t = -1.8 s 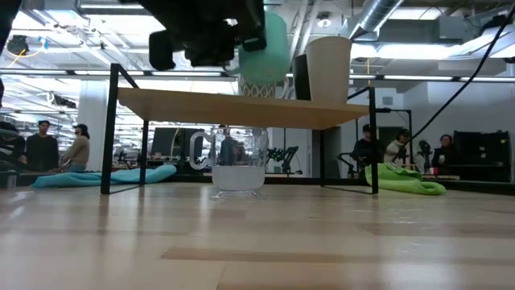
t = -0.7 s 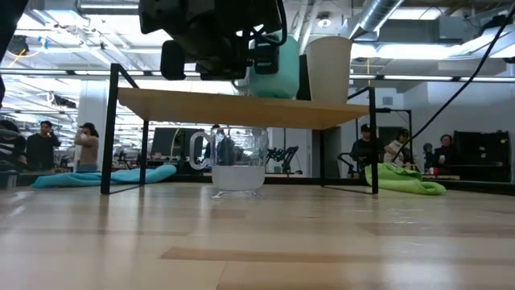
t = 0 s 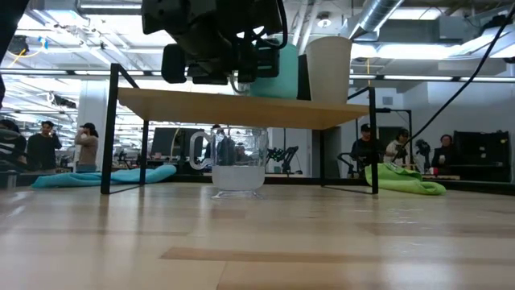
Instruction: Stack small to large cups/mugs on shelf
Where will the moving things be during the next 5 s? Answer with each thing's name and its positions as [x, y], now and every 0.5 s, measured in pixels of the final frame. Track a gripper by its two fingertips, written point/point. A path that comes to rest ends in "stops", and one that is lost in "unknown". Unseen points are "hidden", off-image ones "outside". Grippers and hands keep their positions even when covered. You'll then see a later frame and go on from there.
clear glass mug: [237, 161] [237, 161] [237, 161] [237, 161] [237, 161] [237, 161] [237, 161] [258, 118] hidden hidden hidden
black robot gripper: [237, 69]/[258, 66] [228, 71]/[253, 66] [233, 74]/[252, 64] [238, 78]/[251, 61] [246, 94]/[253, 78] [244, 135]/[249, 122] [241, 139]/[245, 135] [263, 85]/[268, 81] outside outside outside

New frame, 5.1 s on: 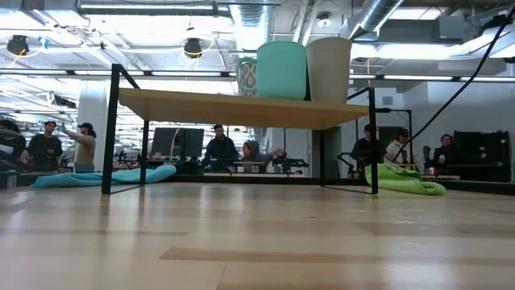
clear glass mug: hidden hidden hidden hidden hidden hidden [182, 12] [184, 47] [191, 76] [194, 82] [196, 83]
black robot gripper: outside outside outside outside outside outside outside [189, 28]/[193, 26] [197, 63]/[201, 61] [201, 72]/[205, 69] [202, 72]/[206, 69]

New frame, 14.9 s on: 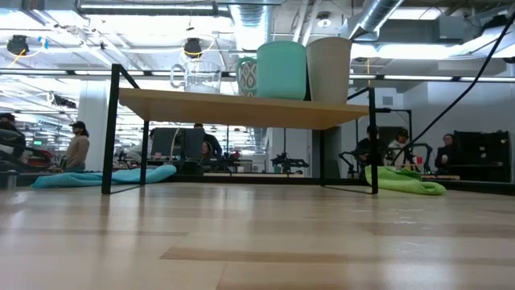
clear glass mug: hidden hidden hidden hidden hidden hidden hidden hidden [184, 54] [187, 65] [189, 67]
black robot gripper: outside outside outside outside outside outside outside outside [205, 19]/[203, 26] [209, 37]/[207, 45] [212, 42]/[209, 49]

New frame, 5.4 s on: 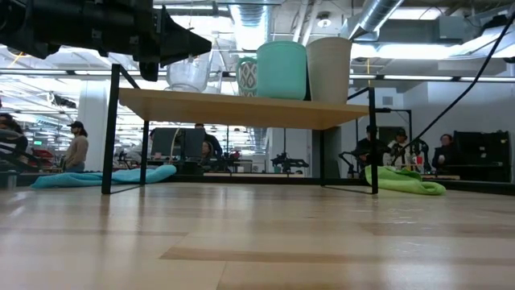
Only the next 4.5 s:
black robot gripper: [212, 43]/[209, 50] [212, 43]/[208, 54] [213, 40]/[207, 59] [203, 40]/[196, 58] [211, 44]/[201, 59] [211, 46]/[200, 59] [207, 47]/[195, 59] [204, 42]/[192, 56] [192, 27]/[182, 46] [179, 12]/[172, 35]

